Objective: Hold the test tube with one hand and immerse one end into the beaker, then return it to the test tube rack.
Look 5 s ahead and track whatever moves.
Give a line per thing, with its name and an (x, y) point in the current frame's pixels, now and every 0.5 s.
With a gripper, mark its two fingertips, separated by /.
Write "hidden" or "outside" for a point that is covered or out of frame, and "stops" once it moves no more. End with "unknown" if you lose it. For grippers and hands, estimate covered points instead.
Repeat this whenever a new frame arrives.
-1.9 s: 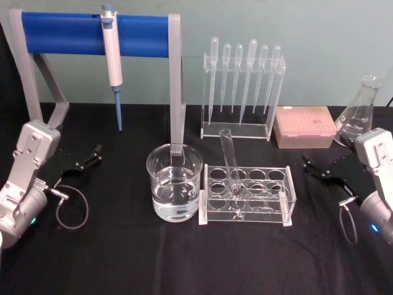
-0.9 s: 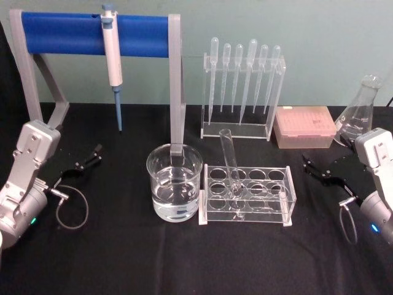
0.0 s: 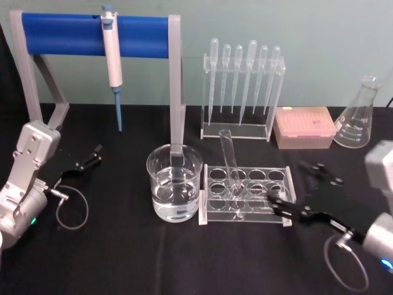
glass test tube: (233, 173) (233, 173) (233, 173) (233, 172) (236, 163) (245, 138) stops
robot's right gripper: (270, 197)/(300, 169) (223, 183)/(245, 154) (213, 166)/(231, 143) (220, 155)/(228, 146) (223, 146)/(229, 139) (235, 118)/(242, 111) stops

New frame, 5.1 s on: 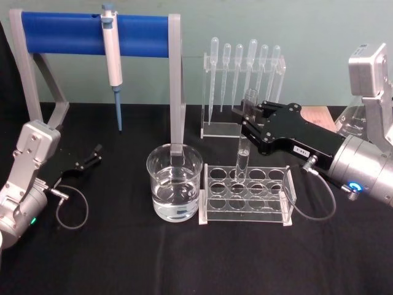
glass test tube: (246, 136) (246, 136) (246, 136) (246, 136) (238, 129) (204, 108) (179, 135) (175, 153) (176, 163) stops
robot's right gripper: (235, 117)/(242, 110) (235, 117)/(242, 110) (235, 117)/(242, 110) (235, 117)/(242, 110) (235, 114)/(242, 107) (185, 83)/(192, 75) (161, 115)/(167, 107) (163, 148)/(169, 140) stops

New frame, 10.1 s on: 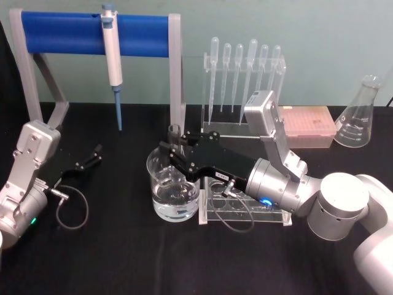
glass test tube: (176, 163) (176, 163) (176, 163) (176, 163) (176, 163) (176, 163) (176, 163) (176, 163) (194, 145) (213, 127) (232, 109)
robot's right gripper: (164, 148)/(169, 141) (164, 148)/(169, 141) (164, 148)/(169, 141) (164, 148)/(169, 141) (164, 148)/(169, 141) (164, 149)/(169, 141) (164, 148)/(169, 141) (164, 149)/(169, 141) (163, 146)/(169, 138) (163, 96)/(169, 87) (220, 90)/(227, 82)

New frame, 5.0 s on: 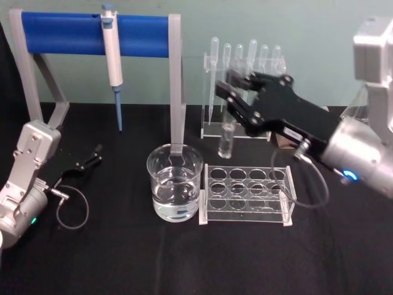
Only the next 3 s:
glass test tube: (232, 109) (247, 141) (244, 156) (237, 165) (234, 172) (232, 177) (232, 177)
robot's right gripper: (220, 90)/(227, 82) (240, 125)/(247, 118) (234, 136)/(241, 128) (225, 150)/(232, 143) (222, 162)/(228, 154) (238, 181)/(258, 161) (309, 185)/(346, 167)

